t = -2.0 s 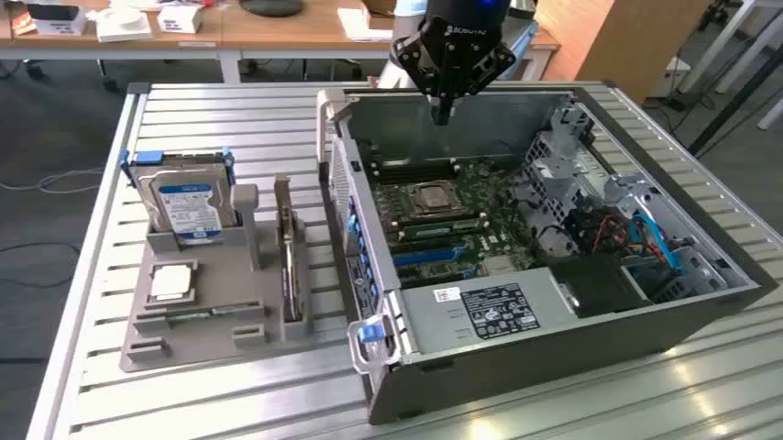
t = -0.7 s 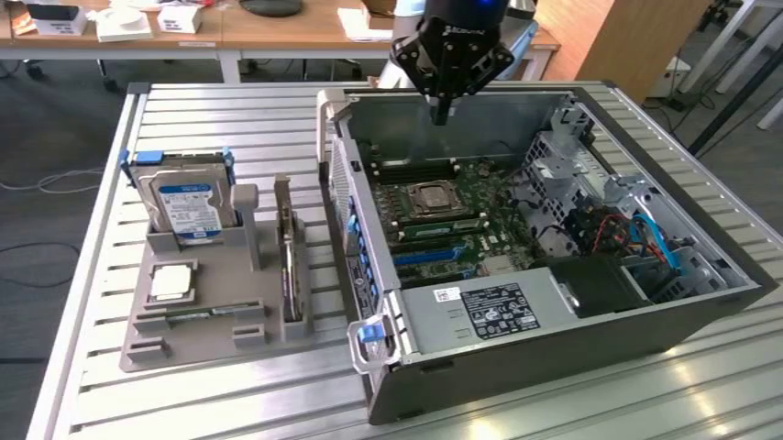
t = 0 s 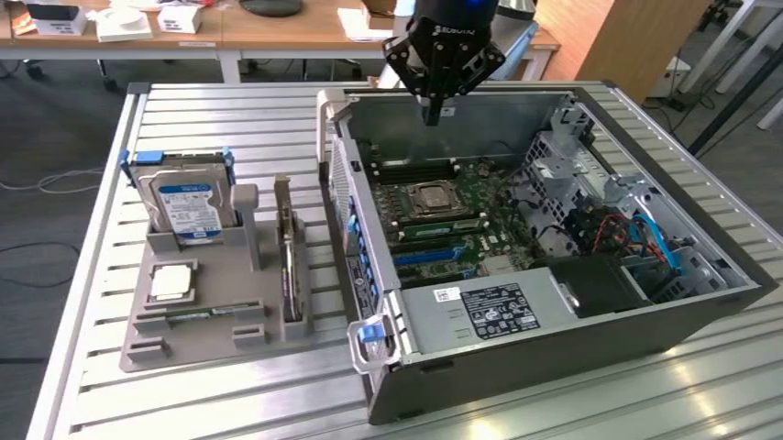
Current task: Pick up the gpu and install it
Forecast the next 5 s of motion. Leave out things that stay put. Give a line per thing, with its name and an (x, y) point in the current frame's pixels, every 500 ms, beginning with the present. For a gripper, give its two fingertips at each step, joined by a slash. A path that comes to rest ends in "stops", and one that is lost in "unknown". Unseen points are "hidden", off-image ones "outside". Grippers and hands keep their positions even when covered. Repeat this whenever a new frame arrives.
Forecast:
black two-finger gripper: (428, 125)/(436, 125) (419, 126)/(426, 126) (409, 126)/(417, 126) (400, 127)/(407, 127) (391, 128)/(398, 128) (381, 129)/(388, 129) (369, 129)/(377, 129) (358, 130)/(366, 130) (347, 131)/(355, 131) (336, 132)/(344, 132) (325, 133)/(332, 133)

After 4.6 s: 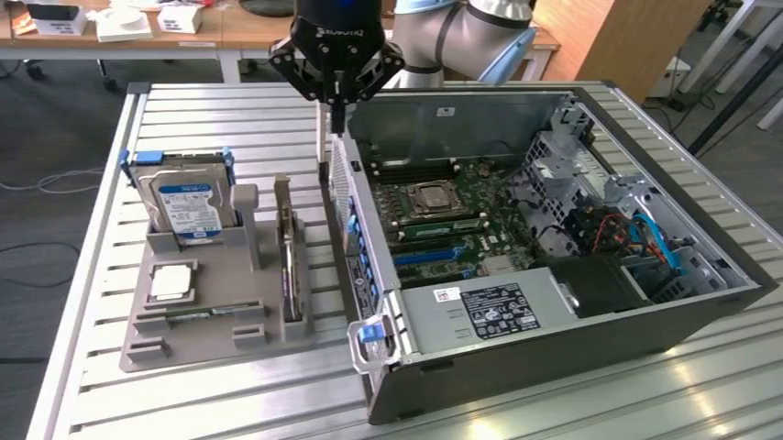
black two-finger gripper: (334, 132)/(341, 132) (322, 133)/(330, 133) (311, 133)/(319, 133) (302, 134)/(309, 134) (294, 135)/(301, 135) (287, 136)/(294, 136) (285, 136)/(293, 136) (286, 140)/(293, 140) (287, 146)/(294, 146) (287, 152)/(295, 152) (286, 158)/(295, 158)

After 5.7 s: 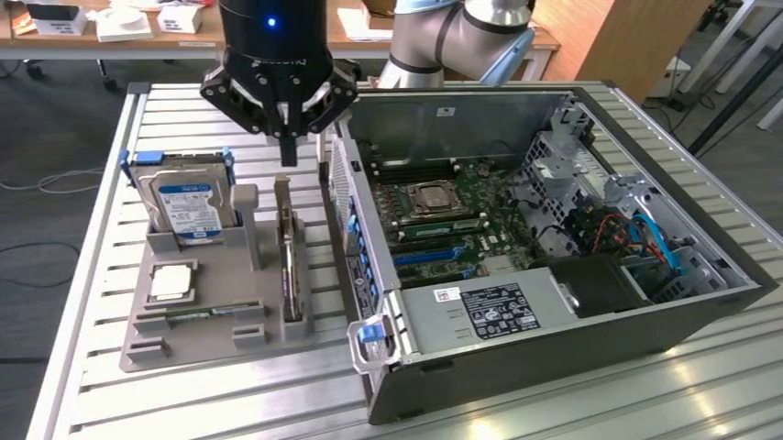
black two-finger gripper: (285, 165)/(292, 165) (284, 167)/(292, 167) (284, 169)/(292, 169) (283, 171)/(291, 171) (280, 173)/(294, 172) (275, 173)/(300, 172) (272, 176)/(303, 174) (272, 181)/(303, 179) (272, 186)/(303, 184) (273, 191)/(303, 189) (273, 196)/(303, 194)

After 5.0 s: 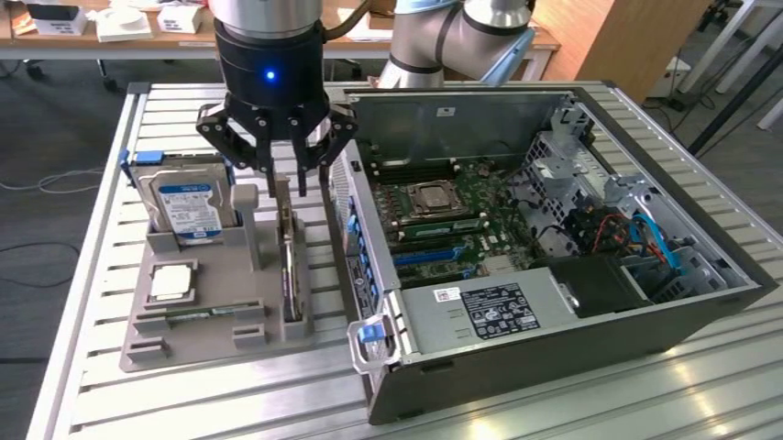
black two-finger gripper: (273, 196)/(303, 194) (272, 198)/(303, 197) (271, 201)/(302, 200) (271, 204)/(301, 202) (271, 209)/(301, 207) (271, 214)/(301, 213) (272, 220)/(301, 219) (273, 226)/(302, 224) (273, 229)/(302, 228) stops

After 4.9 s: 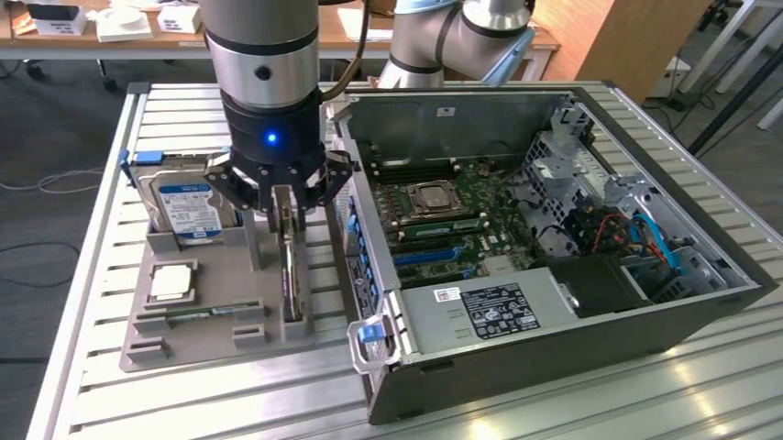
black two-finger gripper: (273, 232)/(302, 231) (271, 234)/(304, 233) (270, 236)/(306, 235) (268, 238)/(308, 237) (267, 240)/(307, 238) (266, 242)/(306, 240) (266, 246)/(306, 244) (267, 249)/(306, 248) (267, 251)/(306, 249) stops

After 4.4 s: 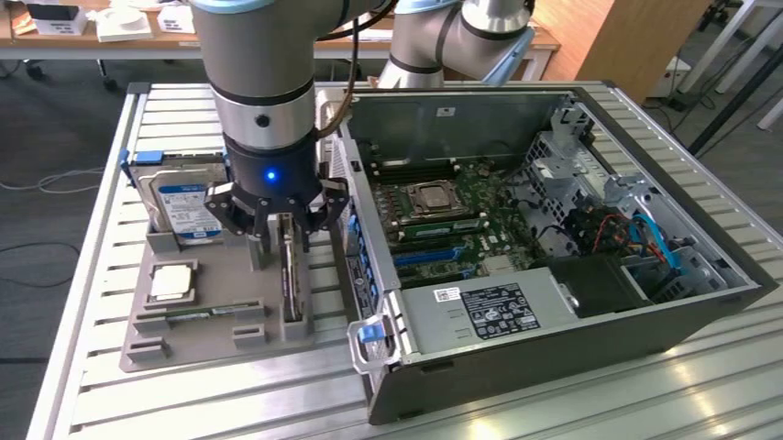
black two-finger gripper: (267, 253)/(306, 252) (265, 255)/(304, 253) (264, 257)/(303, 255) (264, 259)/(303, 257) (265, 261)/(303, 259) (266, 263)/(303, 261) (266, 264)/(303, 262) stops

